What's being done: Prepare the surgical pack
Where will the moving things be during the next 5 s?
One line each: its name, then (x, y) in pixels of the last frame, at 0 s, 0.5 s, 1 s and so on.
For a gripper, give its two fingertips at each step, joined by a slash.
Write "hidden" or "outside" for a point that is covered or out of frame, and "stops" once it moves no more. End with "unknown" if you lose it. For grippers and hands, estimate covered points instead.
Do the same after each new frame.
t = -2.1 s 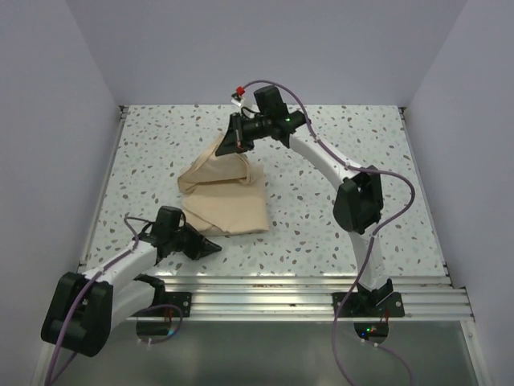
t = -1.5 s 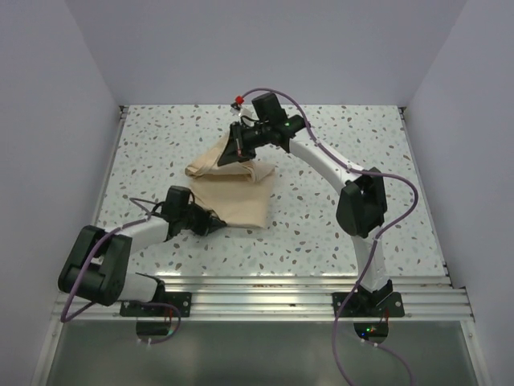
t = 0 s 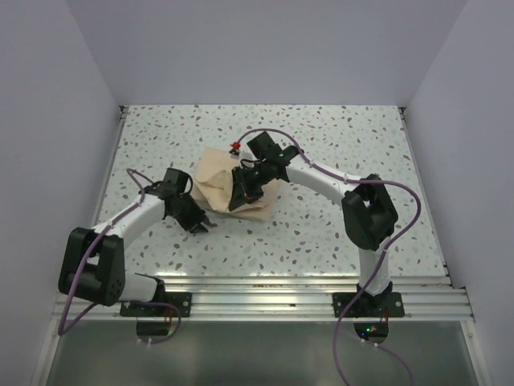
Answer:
beige surgical drape: (234, 187) (235, 188) (235, 188) (235, 188) (235, 188) (235, 188) (235, 188) (233, 186) (222, 175) stops
robot's left gripper: (208, 229)/(211, 226) (184, 186)/(188, 183) (208, 163)/(208, 163) (223, 164)/(223, 164) (211, 174)/(211, 174) (201, 189)/(201, 189) (175, 183)/(178, 181) (175, 192)/(180, 190) (190, 190)/(201, 189) (211, 187)/(222, 192) (213, 189)/(222, 196)
robot's right gripper: (230, 209)/(231, 209) (229, 231)/(240, 230) (246, 180)/(247, 180) (250, 157)/(250, 157) (260, 187)/(260, 187) (270, 206)/(270, 206) (279, 218)/(279, 218) (267, 185)/(267, 186) (248, 151)/(254, 157) (281, 156)/(294, 166) (274, 184)/(288, 193)

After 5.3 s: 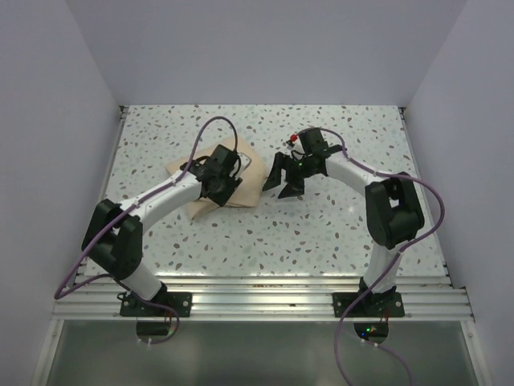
robot's left gripper: (213, 193)/(223, 200) (207, 196)/(217, 204) (206, 193)/(217, 201) (206, 193)/(218, 201) (211, 195)/(215, 198) (213, 194)/(213, 194) (213, 193)/(213, 193) (214, 189)/(214, 189) (217, 190)/(217, 190) stops
robot's right gripper: (264, 189)/(279, 196) (263, 192)/(278, 199) (263, 195)/(278, 202) (263, 195)/(278, 202) (262, 195)/(276, 202) (258, 193)/(264, 197) (242, 181)/(244, 182) (233, 188)/(234, 188) (228, 183)/(228, 184) (233, 183)/(233, 184) (242, 190)/(243, 190)

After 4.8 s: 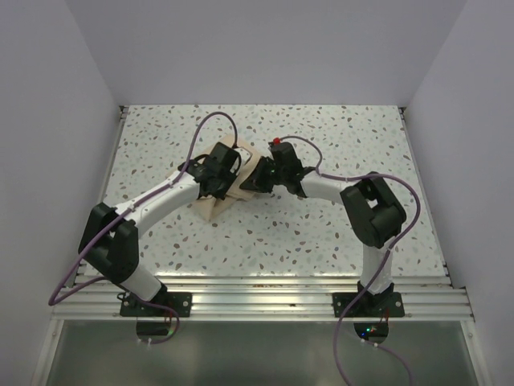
robot's left gripper: (220, 190)/(220, 190) (221, 190)/(221, 190) (222, 191)/(222, 191) (223, 197)/(223, 197) (221, 201)/(228, 205) (219, 194)/(230, 200) (221, 195)/(233, 201) (225, 195)/(236, 201) (230, 199)/(230, 199) (227, 198)/(232, 201) (236, 181)/(242, 184)
robot's right gripper: (241, 187)/(241, 187) (238, 184)/(238, 184) (226, 178)/(226, 178) (235, 185)/(235, 185) (251, 179)/(251, 179) (254, 177)/(254, 177) (254, 175)/(254, 175) (254, 176)/(254, 176) (256, 174)/(256, 174) (264, 175)/(264, 175) (249, 146)/(249, 146)

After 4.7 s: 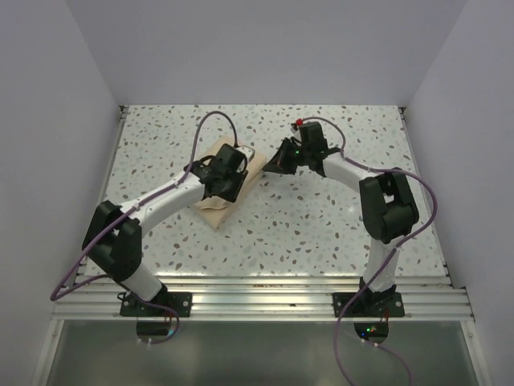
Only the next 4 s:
robot's left gripper: (228, 193)/(235, 196) (234, 178)/(240, 180) (240, 186)/(245, 187) (240, 193)/(243, 194) (235, 196)/(238, 197) (221, 207)/(225, 207) (219, 208)/(223, 208) (197, 189)/(201, 189) (190, 197)/(211, 190)
robot's right gripper: (264, 169)/(264, 169) (240, 162)/(240, 162) (244, 178)/(244, 178) (244, 169)/(244, 169) (250, 170)/(250, 170) (250, 162)/(250, 162) (252, 169)/(252, 169) (250, 172)/(250, 172) (267, 201)/(286, 206)

